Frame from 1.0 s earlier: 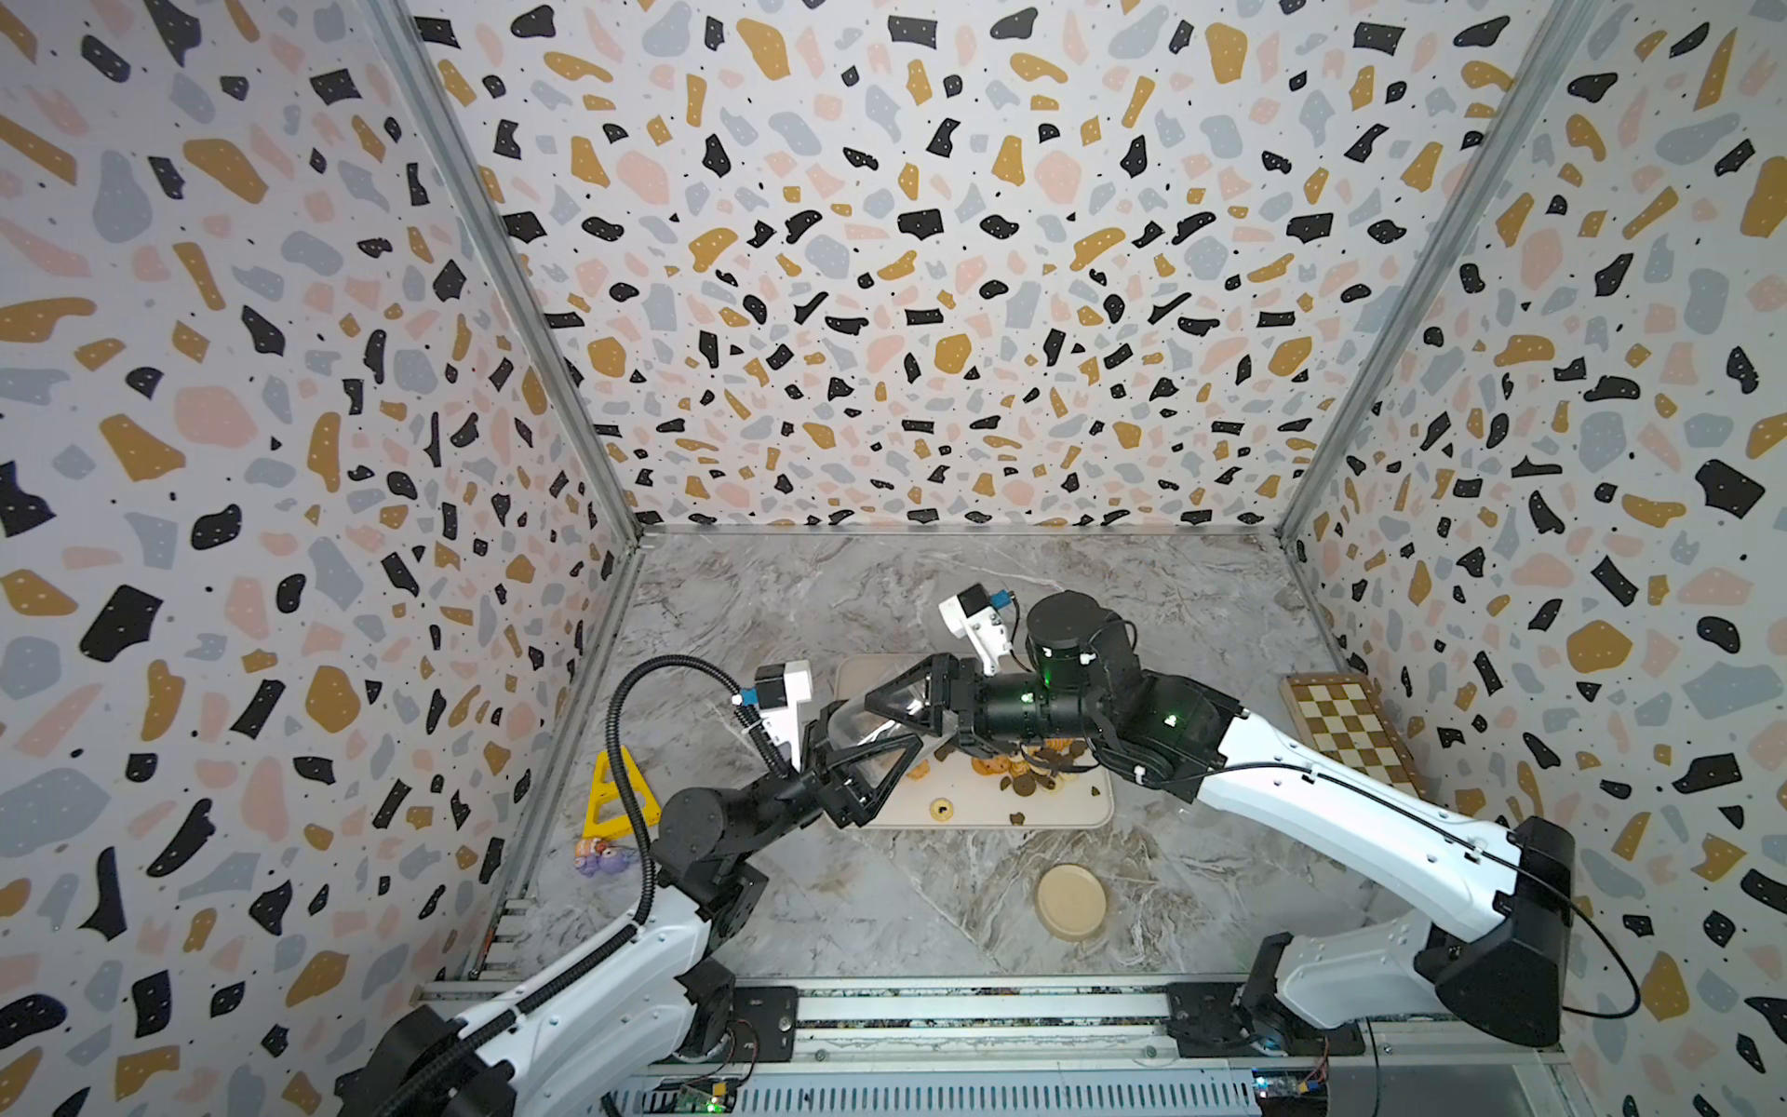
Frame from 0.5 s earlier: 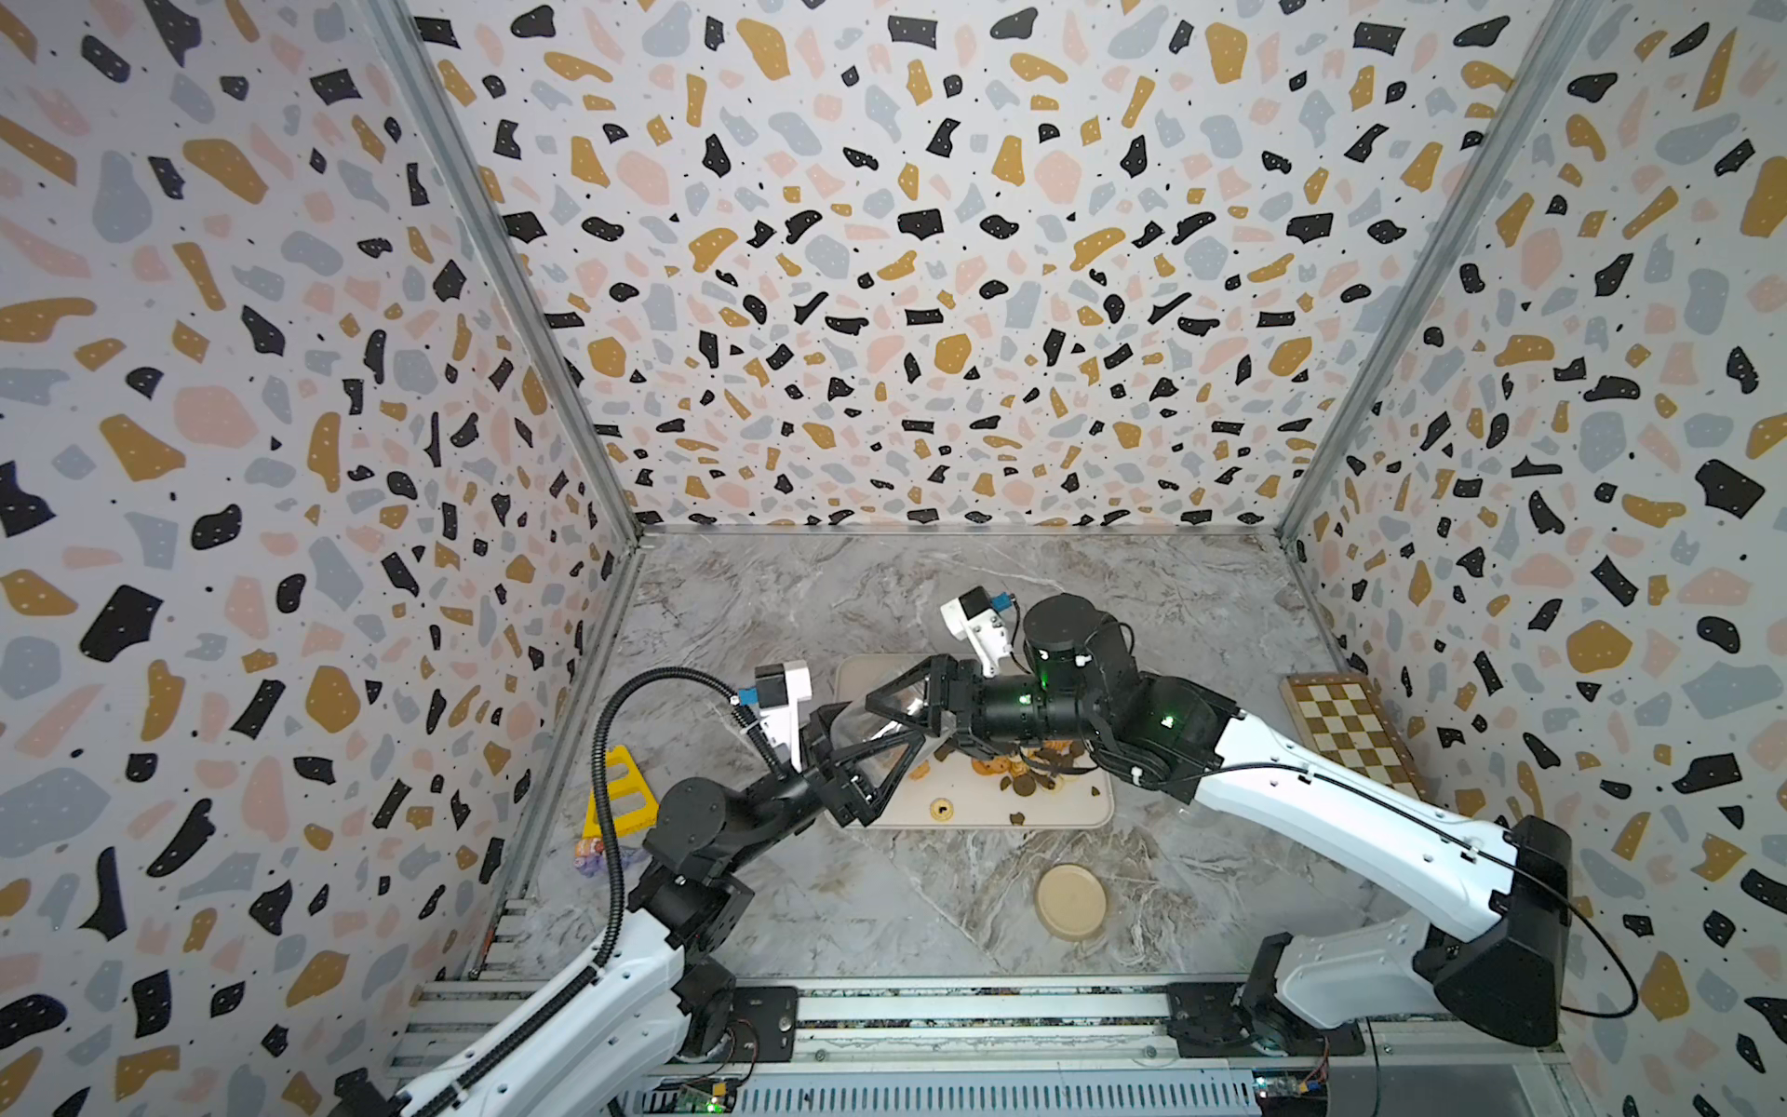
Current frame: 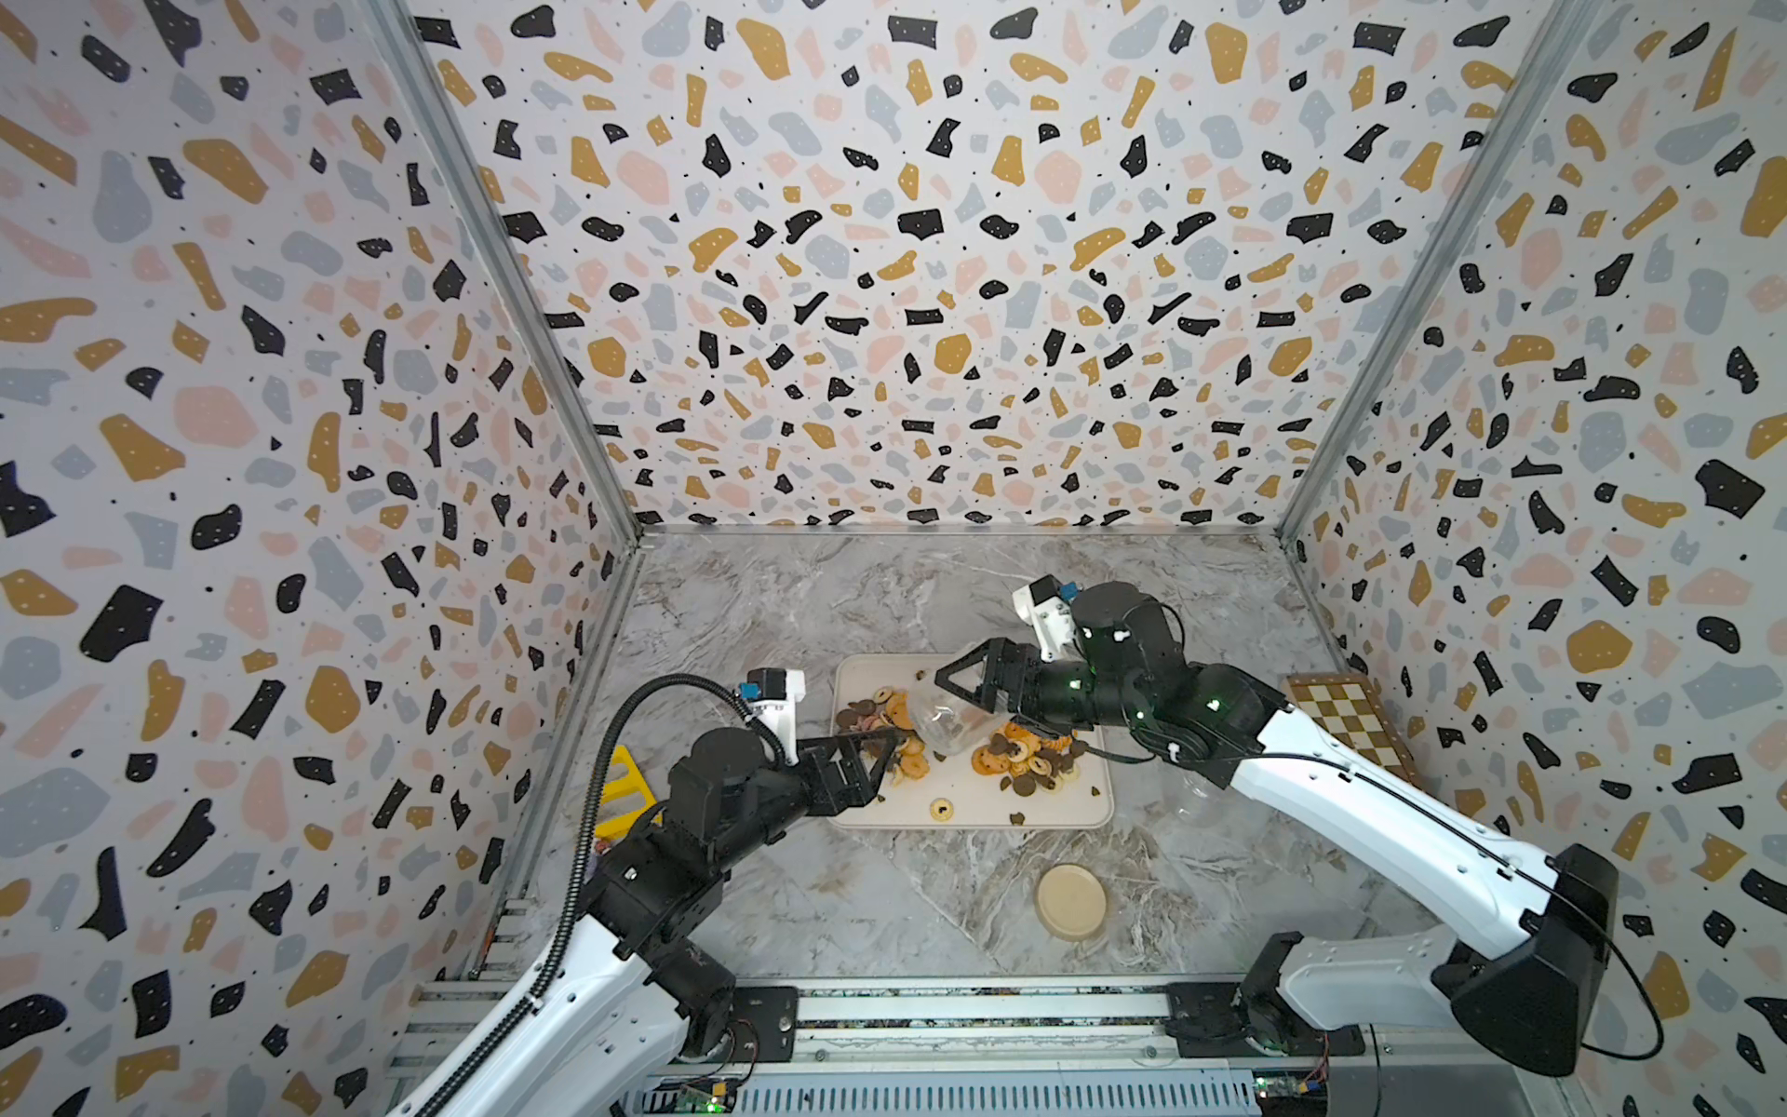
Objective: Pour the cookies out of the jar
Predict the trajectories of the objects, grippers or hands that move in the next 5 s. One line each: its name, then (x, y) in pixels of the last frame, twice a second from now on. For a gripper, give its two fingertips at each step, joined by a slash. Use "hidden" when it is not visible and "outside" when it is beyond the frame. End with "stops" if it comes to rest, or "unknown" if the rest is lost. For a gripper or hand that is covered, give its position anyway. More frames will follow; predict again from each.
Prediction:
clear plastic jar: (949, 723) (969, 832) (919, 899) hidden hidden hidden hidden (877, 885) stops
robot's left gripper: (839, 743)/(895, 736) (748, 754)/(828, 742) (708, 779)/(791, 758) (705, 786)/(787, 762) (707, 793)/(788, 768) (713, 794)/(793, 770) (715, 789)/(795, 766) (679, 729)/(765, 708) (645, 722)/(725, 698) (643, 721)/(718, 697) (678, 713)/(751, 698)
robot's right gripper: (936, 680)/(980, 701) (947, 856)/(1007, 833) (900, 916)/(959, 867) (847, 928)/(900, 871) (842, 904)/(897, 852) (834, 910)/(897, 852) (838, 861)/(911, 803) (1046, 714)/(1134, 691) (1216, 688)/(1301, 714) (1245, 715)/(1320, 754) (1220, 694)/(1296, 719)

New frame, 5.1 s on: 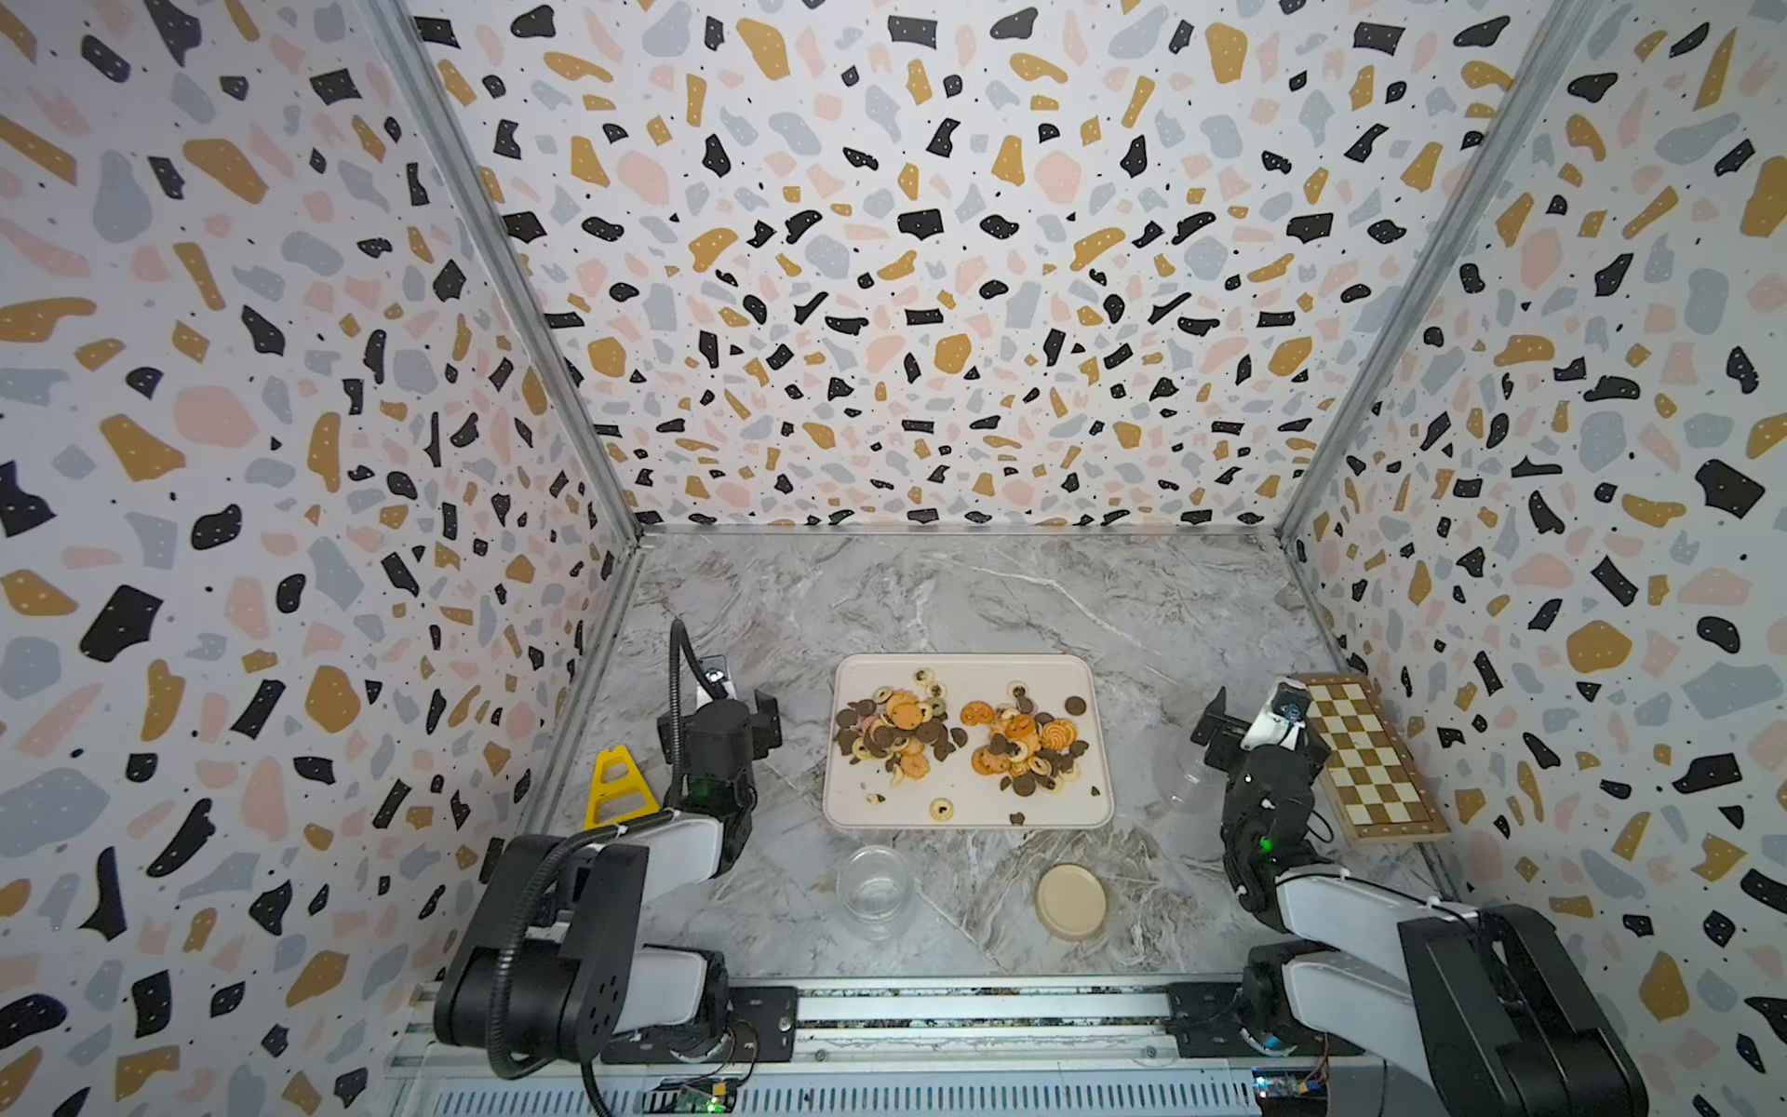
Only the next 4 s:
clear plastic jar: (1187, 779) (1193, 767) (1182, 761) (1161, 766) (1151, 761) (1143, 762) (1152, 775) stops
robot's right gripper: (1225, 691)/(1301, 717) (1274, 707)/(1346, 753) (1274, 708)/(1345, 755) (1209, 682)/(1282, 703) (1234, 681)/(1310, 708) (1175, 681)/(1249, 687) stops

